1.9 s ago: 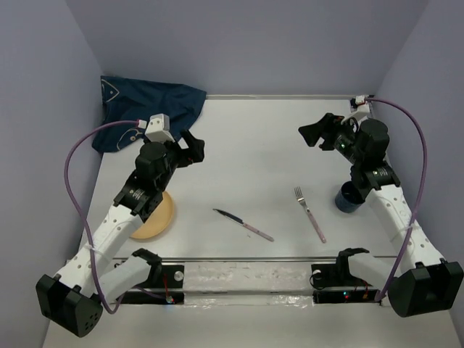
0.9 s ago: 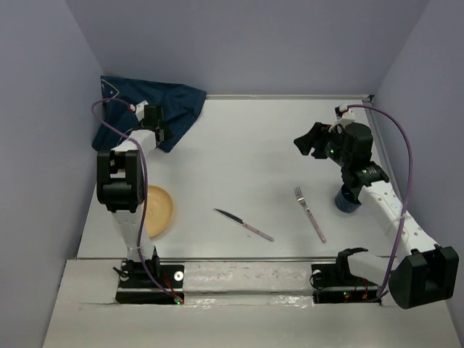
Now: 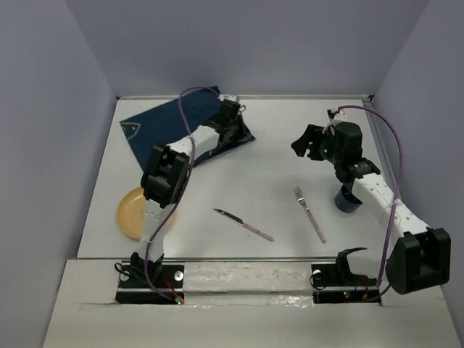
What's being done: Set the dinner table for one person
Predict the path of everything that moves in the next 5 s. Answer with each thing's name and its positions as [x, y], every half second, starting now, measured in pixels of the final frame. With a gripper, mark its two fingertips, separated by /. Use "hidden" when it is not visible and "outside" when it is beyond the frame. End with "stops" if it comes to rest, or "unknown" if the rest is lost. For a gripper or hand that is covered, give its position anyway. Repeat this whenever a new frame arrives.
dark blue cloth placemat: [185, 130] [224, 159] [224, 159] [224, 159] [230, 156] [243, 150] [243, 150] [243, 150] [243, 150] [243, 150] [242, 146]
robot's left gripper: [243, 135]/[243, 135] [231, 154]/[248, 151] [176, 163]/[191, 154] [167, 158]/[182, 148] [180, 145]/[194, 138] [206, 110]/[219, 104] [239, 74]/[256, 72] [200, 141]/[217, 137] [202, 193]/[217, 186] [199, 197]/[211, 190] [206, 193]/[206, 193]
robot's right gripper: [291, 144]/[306, 145] [287, 146]/[303, 149] [281, 140]/[297, 142] [284, 142]/[290, 143] [299, 150]/[299, 150] [301, 154]/[301, 154] [299, 153]/[299, 153] [298, 150]/[298, 150] stops

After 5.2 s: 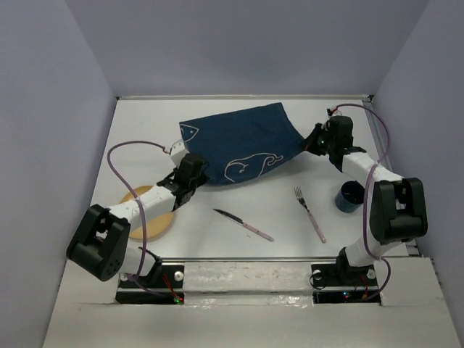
dark blue cloth placemat: [241, 144] [246, 119] [242, 109] [247, 117] [242, 149] [243, 154] stops
robot's left gripper: [202, 172]/[202, 172] [192, 97]/[192, 97] [185, 58]/[185, 58] [193, 136]/[193, 136] [191, 178]/[191, 178] [187, 181]/[193, 176] [180, 176]/[194, 167] [171, 154]/[188, 149] [173, 155]/[192, 154] [177, 158]/[197, 160] [175, 158]/[195, 159]
robot's right gripper: [300, 143]/[300, 143] [317, 99]/[317, 99] [312, 68]/[312, 68] [302, 134]/[302, 134] [298, 165]/[298, 165] [296, 179]/[297, 180] [294, 171]/[305, 175] [282, 167]/[282, 167] [291, 183]/[301, 185] [291, 194]/[309, 199] [285, 208]/[299, 212]

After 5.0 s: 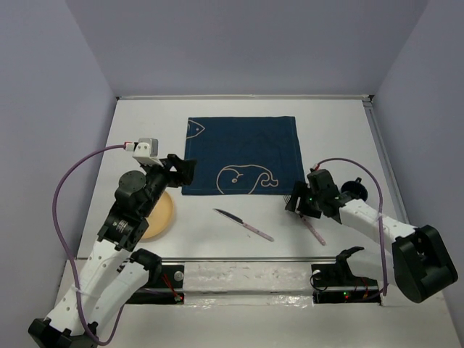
yellow plate: [146, 212] [146, 212] [146, 212] [150, 208] [178, 184] [233, 138] [236, 153] stops
robot's left gripper: [175, 158]/[195, 159] [169, 157]/[190, 157] [139, 153]/[163, 149] [137, 156]/[162, 152] [138, 157]/[164, 153] [145, 157]/[170, 156] [146, 157]/[171, 156] [146, 157]/[171, 156] [146, 158]/[171, 158] [153, 161]/[177, 164] [153, 161]/[177, 165]
robot's right gripper: [285, 208]/[299, 212] [269, 189]/[286, 191] [176, 198]/[188, 194] [170, 206]/[170, 205] [203, 156]/[203, 156] [258, 144]/[258, 144] [260, 153]/[260, 153] [256, 150]/[267, 152] [311, 138]/[324, 143] [341, 173]/[353, 180] [343, 186]/[343, 186]

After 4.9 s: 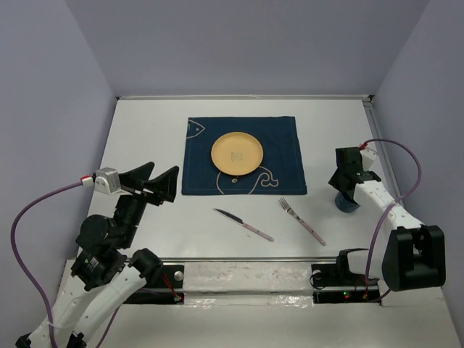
dark blue mug: [351, 196] [333, 177] [302, 143] [282, 121] stops
pink-handled knife: [244, 225] [244, 225] [244, 225] [244, 225] [244, 225] [244, 225] [244, 224] [240, 216] [256, 181] [273, 151] [272, 151]
robot's right gripper: [339, 183]/[347, 187] [334, 150]/[334, 150] [275, 113]/[275, 113] [272, 120]/[273, 120] [269, 121]/[282, 117] [252, 145]/[269, 139] [250, 234]/[264, 225] [251, 231]/[251, 231] [268, 146]/[268, 146] [275, 157]/[275, 157] [274, 158]/[274, 158]

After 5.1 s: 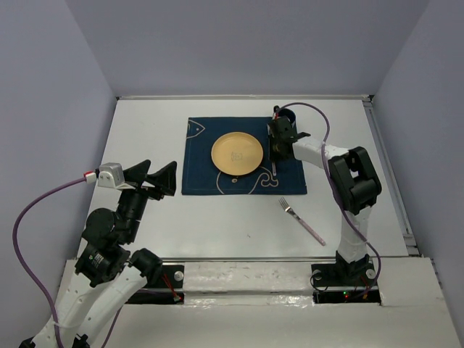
pink-handled fork: [302, 221] [299, 222] [296, 223] [293, 225] [252, 201] [210, 173] [196, 159] [200, 156] stops
robot's right gripper: [273, 158]/[274, 158] [275, 159]/[288, 159] [291, 214]/[314, 216] [291, 230]/[295, 229] [249, 197]/[250, 197] [190, 155]/[191, 155] [197, 158]/[198, 158] [201, 155]/[202, 155] [200, 155]/[201, 155] [199, 157]/[205, 158] [200, 145]/[210, 145]

